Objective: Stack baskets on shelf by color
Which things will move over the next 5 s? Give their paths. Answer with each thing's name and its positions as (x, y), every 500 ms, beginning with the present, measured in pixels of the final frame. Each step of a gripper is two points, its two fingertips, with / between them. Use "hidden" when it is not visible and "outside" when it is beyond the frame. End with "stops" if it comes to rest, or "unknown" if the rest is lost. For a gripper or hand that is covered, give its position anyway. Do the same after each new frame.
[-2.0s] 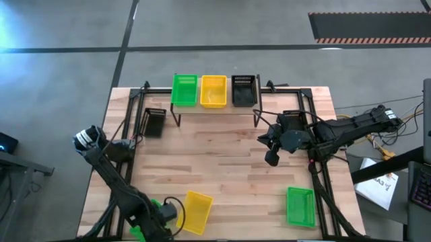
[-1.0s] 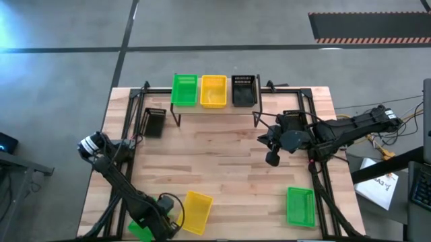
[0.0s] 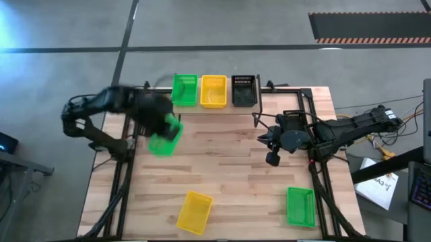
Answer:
green basket: (166, 136) (177, 104) (184, 87) (183, 90) (183, 92) (187, 94) (187, 94) (187, 93) (187, 90) stops
robot's left gripper: (172, 134)/(172, 134) (189, 85)/(189, 85) (192, 83)/(192, 83) (189, 81)/(189, 81) (190, 85)/(191, 85) (194, 82)/(199, 82) (190, 97)/(190, 102) (188, 104)/(188, 109) (191, 98)/(192, 103) stops

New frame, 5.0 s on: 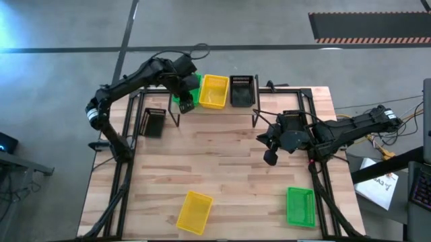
black basket: (153, 123) (153, 123) (153, 123) (153, 124) (153, 129) (160, 134) (193, 141) (222, 147) (227, 152) (230, 154) (234, 152)
robot's left gripper: (191, 99)/(193, 103) (166, 126)/(167, 131) (155, 137)/(156, 142) (155, 134)/(156, 139) (156, 137)/(157, 141) (161, 149)/(161, 149) (184, 161)/(184, 161) (201, 153)/(201, 153) (206, 156)/(206, 156) (209, 154)/(209, 154) (212, 149)/(212, 149)
robot's right gripper: (256, 138)/(257, 138) (256, 138)/(257, 138) (255, 138)/(256, 137) (252, 137)/(252, 136) (251, 137)/(252, 136) (252, 136)/(253, 135) (255, 142)/(255, 141) (255, 142)/(253, 134) (251, 134)/(242, 128) (257, 143)/(248, 139) (260, 148)/(254, 146)

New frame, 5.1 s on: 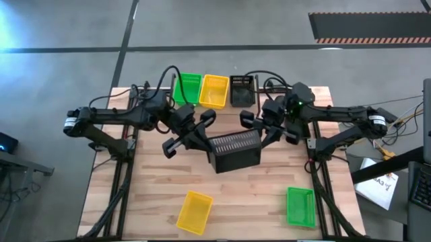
black basket: (234, 151) (242, 153) (249, 155) (250, 141) (245, 118) (240, 95) stops
robot's left gripper: (213, 148)/(213, 148) (221, 139)/(217, 144) (223, 142)/(217, 149) (211, 123)/(212, 131) (200, 110)/(202, 119) (195, 113)/(197, 122) (195, 116)/(197, 125) stops
robot's right gripper: (260, 148)/(256, 147) (263, 152)/(263, 152) (271, 154)/(271, 154) (264, 147)/(264, 147) (244, 116)/(244, 116) (236, 99)/(236, 99) (240, 100)/(240, 100) (244, 99)/(244, 99) (245, 102)/(245, 99) (240, 108)/(241, 103) (239, 116)/(239, 114)

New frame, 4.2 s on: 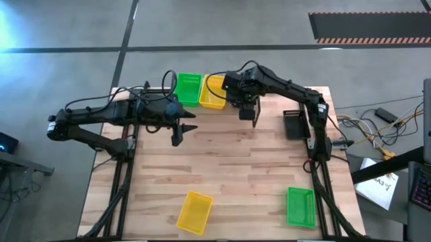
green basket: (300, 206) (300, 206) (300, 206) (300, 206) (300, 206) (300, 206) (300, 206) (300, 206) (300, 206) (287, 197) (253, 174)
robot's left gripper: (196, 117)/(197, 126) (196, 117)/(197, 126) (196, 117)/(198, 126) (201, 112)/(202, 121) (201, 116)/(203, 125) (200, 125)/(201, 134) (195, 136)/(196, 144) (211, 135)/(210, 144) (210, 129)/(207, 138) (180, 112)/(180, 121) (189, 114)/(189, 125)
robot's right gripper: (244, 104)/(244, 98) (240, 107)/(240, 103) (242, 113)/(242, 111) (244, 107)/(244, 106) (262, 141)/(263, 139) (279, 180)/(279, 178) (279, 182)/(280, 180) (301, 228)/(300, 219) (302, 231)/(302, 224) (293, 219)/(293, 219) (248, 177)/(248, 177)

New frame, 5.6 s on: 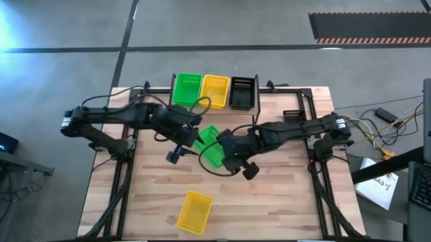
green basket: (213, 147) (210, 147) (206, 146) (192, 101) (185, 90) (186, 90) (189, 89) (189, 88) (187, 88) stops
robot's left gripper: (204, 144)/(199, 153) (201, 151)/(198, 156) (194, 156)/(193, 156) (194, 123)/(194, 123) (192, 90)/(192, 90) (199, 92)/(199, 92) (199, 90)/(202, 90) (196, 88)/(197, 88) (190, 86)/(190, 86) (192, 90)/(195, 90) (192, 90)/(199, 94)
robot's right gripper: (226, 160)/(226, 160) (225, 158)/(225, 158) (216, 154)/(213, 150) (233, 133)/(232, 124) (263, 132)/(264, 128) (274, 130)/(274, 128) stops

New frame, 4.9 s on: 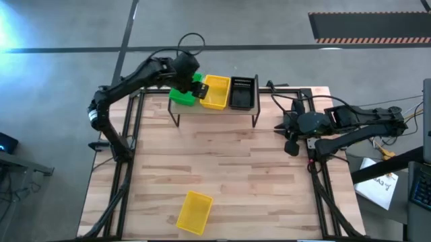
yellow basket: (195, 212) (195, 212) (195, 212) (195, 212) (195, 212) (196, 208) (206, 176) (224, 113) (215, 79) (217, 86) (218, 90)
robot's left gripper: (194, 88)/(201, 91) (187, 131)/(190, 139) (188, 191)/(187, 202) (187, 217)/(183, 227) (190, 228)/(186, 237) (192, 229)/(191, 231) (205, 197)/(205, 197) (226, 121)/(226, 121) (217, 93)/(217, 93) (215, 100)/(215, 100) (214, 102)/(214, 102)
robot's right gripper: (274, 131)/(274, 129) (266, 142)/(266, 140) (253, 154)/(253, 152) (243, 160)/(244, 158) (238, 164)/(239, 162) (240, 167)/(241, 165) (265, 167)/(265, 164) (277, 164)/(277, 162) (283, 157)/(283, 155) (278, 147)/(279, 145) (272, 147)/(273, 145)

